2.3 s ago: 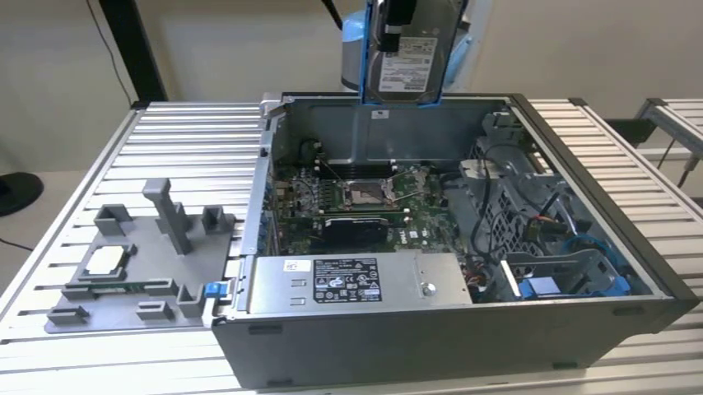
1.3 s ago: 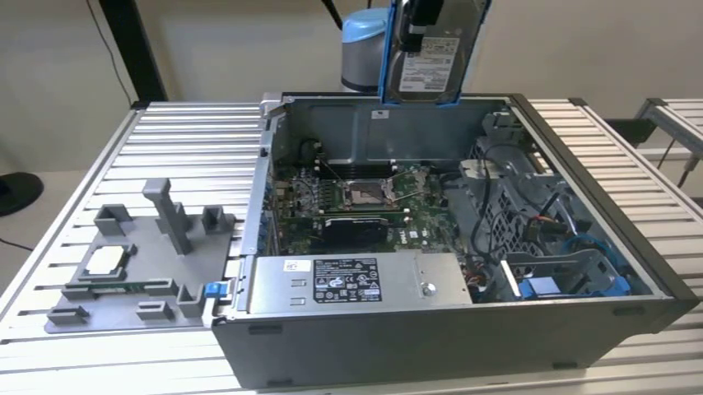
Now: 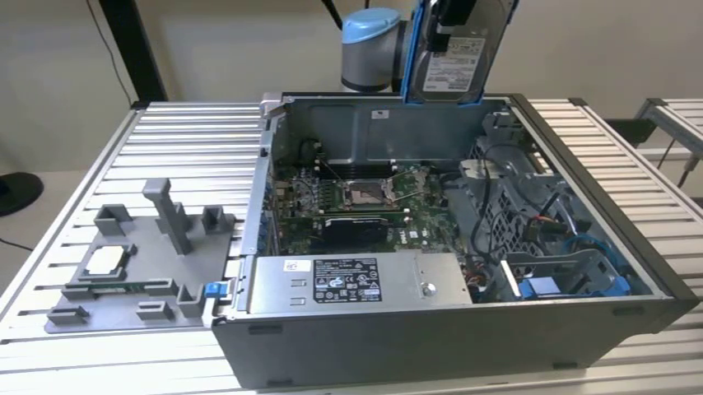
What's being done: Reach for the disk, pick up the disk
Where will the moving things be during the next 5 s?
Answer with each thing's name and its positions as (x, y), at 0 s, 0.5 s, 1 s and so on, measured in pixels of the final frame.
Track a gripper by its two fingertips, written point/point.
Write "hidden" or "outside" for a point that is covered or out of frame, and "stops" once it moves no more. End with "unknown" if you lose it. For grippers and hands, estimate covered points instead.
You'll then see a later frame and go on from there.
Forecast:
hard disk in blue caddy: (458, 46) (464, 46) (467, 46) (470, 46) (479, 46) (486, 46) (493, 46) (496, 48) stops
gripper: (436, 45)/(436, 45) (444, 45)/(444, 45) (446, 45)/(446, 45) (447, 45)/(447, 45) (456, 45)/(456, 45) (465, 45)/(465, 45) (471, 45)/(471, 45) (474, 47)/(474, 47) stops

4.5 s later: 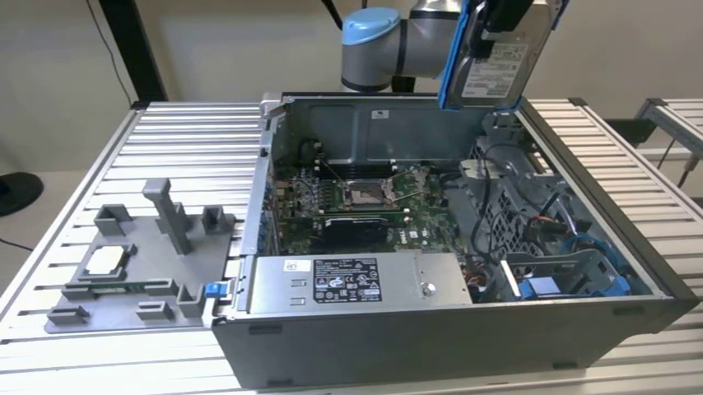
hard disk in blue caddy: (500, 52) (500, 52) (501, 53) (503, 55) (505, 57) (506, 58) (508, 60) (510, 61) (513, 64) (517, 67) (522, 70)
gripper: (478, 51)/(478, 51) (478, 51)/(478, 51) (478, 52)/(478, 52) (480, 55)/(480, 55) (482, 56)/(482, 56) (483, 58)/(483, 58) (485, 61)/(485, 61) (486, 62)/(486, 62) (489, 64)/(489, 64) (492, 67)/(492, 67) (498, 72)/(498, 72)

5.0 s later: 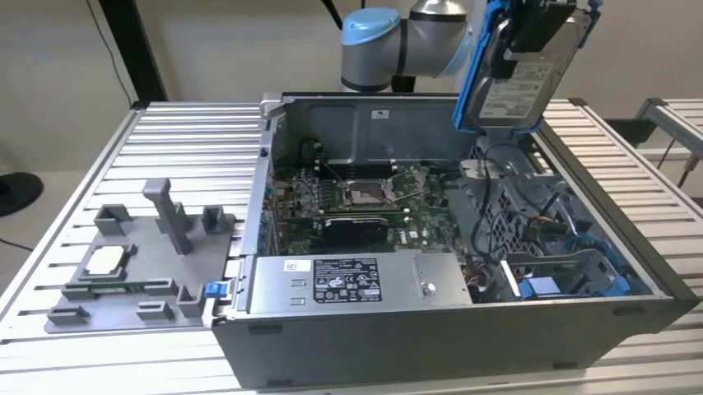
hard disk in blue caddy: (522, 70) (528, 76) (534, 81) (539, 86) (544, 91) (549, 96) (555, 101) (561, 108) (567, 112) (572, 117) (578, 123)
gripper: (498, 72)/(498, 72) (502, 77)/(502, 77) (507, 84)/(507, 84) (512, 90)/(512, 90) (517, 96)/(517, 96) (521, 101)/(521, 101) (525, 106)/(525, 106) (529, 111)/(529, 111) (533, 116)/(533, 116) (538, 122)/(538, 122) (543, 128)/(543, 128)

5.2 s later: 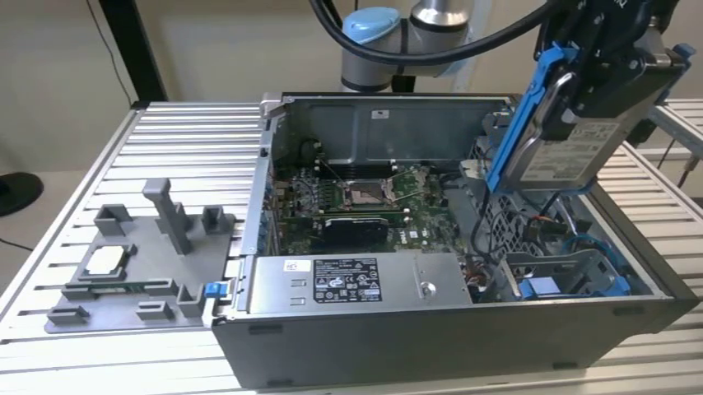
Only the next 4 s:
hard disk in blue caddy: (580, 125) (585, 130) (589, 134) (593, 138) (594, 139) (599, 143) (605, 149) (613, 157) (625, 164)
gripper: (544, 131)/(544, 131) (549, 137)/(549, 137) (553, 142)/(553, 142) (556, 146)/(556, 146) (556, 146)/(556, 146) (558, 149)/(558, 149) (564, 156)/(564, 156) (568, 165)/(568, 165) (578, 171)/(578, 171)

